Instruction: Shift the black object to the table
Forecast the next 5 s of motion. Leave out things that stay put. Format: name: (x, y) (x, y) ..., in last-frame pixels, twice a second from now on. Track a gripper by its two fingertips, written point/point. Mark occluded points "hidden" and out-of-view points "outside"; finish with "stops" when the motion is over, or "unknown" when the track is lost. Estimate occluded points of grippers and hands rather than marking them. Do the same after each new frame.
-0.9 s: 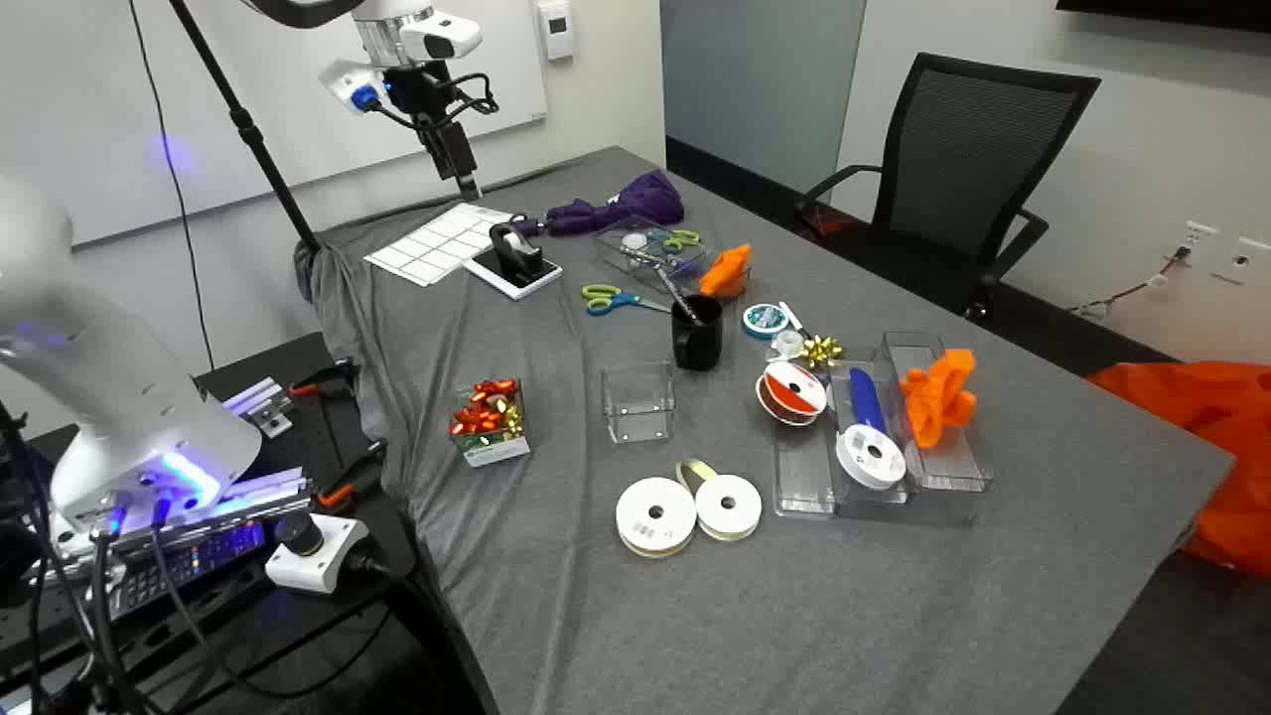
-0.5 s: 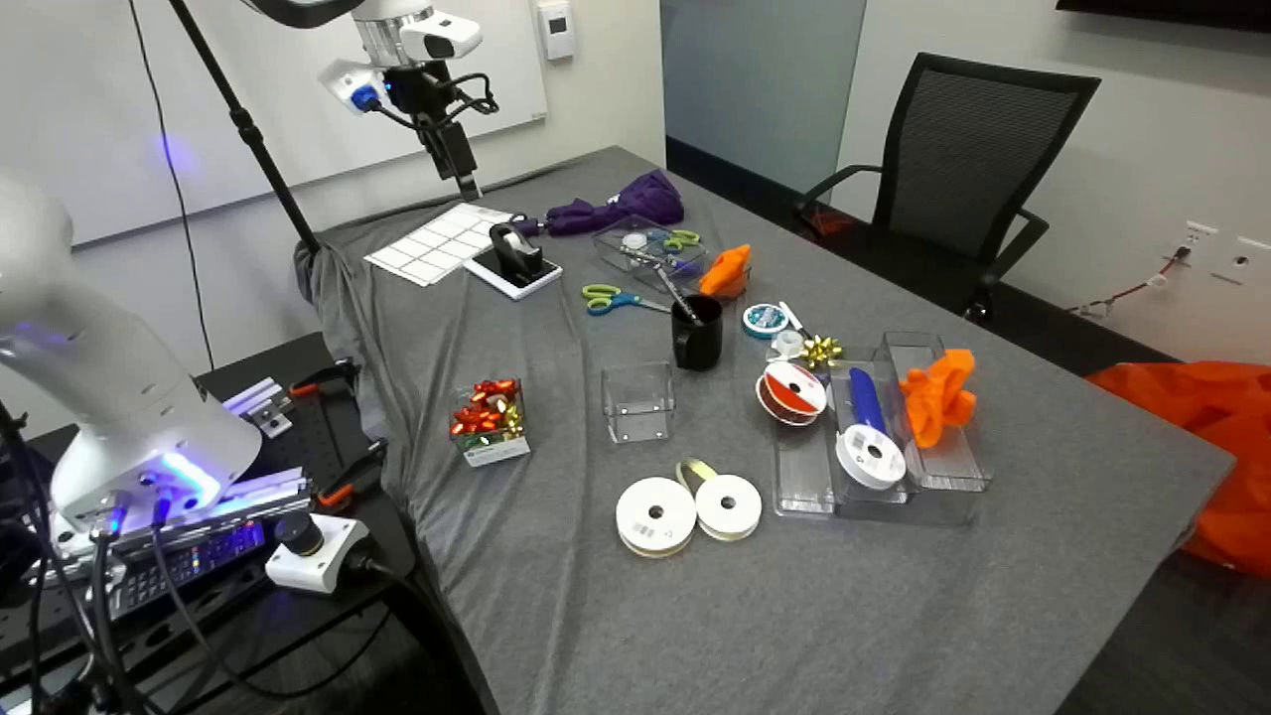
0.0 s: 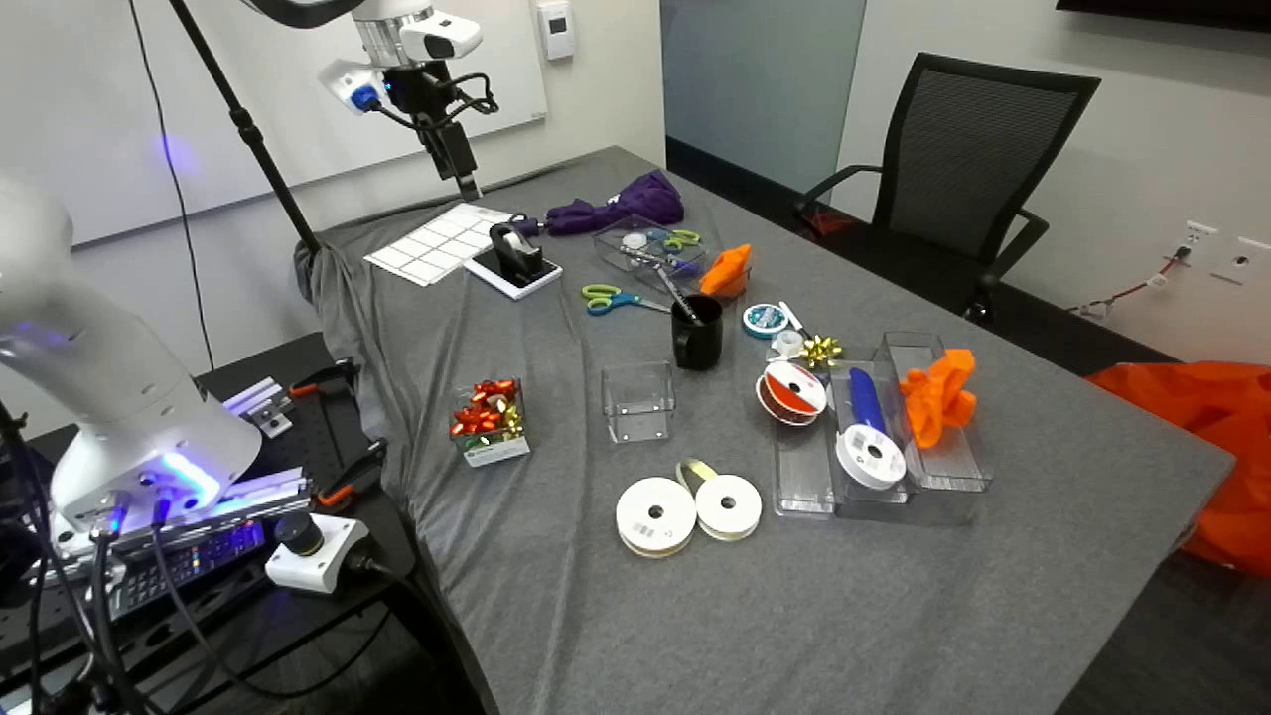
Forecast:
gripper: (474, 195)/(450, 176) (474, 195)/(450, 176) (469, 195)/(451, 174) (450, 196)/(451, 173) (452, 196)/(465, 170) (462, 198)/(487, 173) (473, 204)/(505, 183) (491, 226)/(527, 210) (493, 244)/(529, 231) stops

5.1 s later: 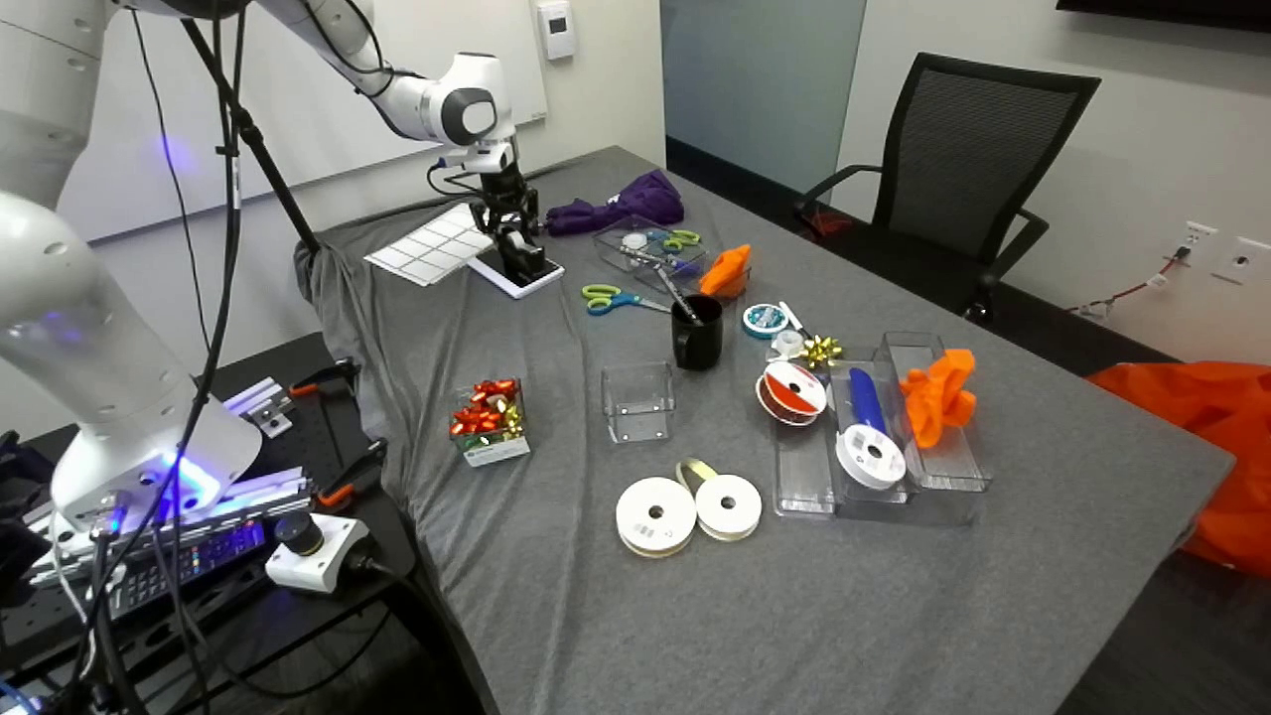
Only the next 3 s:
black tape dispenser: (518, 254) (508, 245) (479, 252) (463, 279) (447, 306) (453, 318) (451, 323)
gripper: (501, 248)/(527, 238) (490, 245)/(512, 234) (458, 257)/(473, 243) (437, 289)/(442, 272) (430, 319)/(426, 301) (439, 321)/(430, 304) (446, 320)/(433, 300)

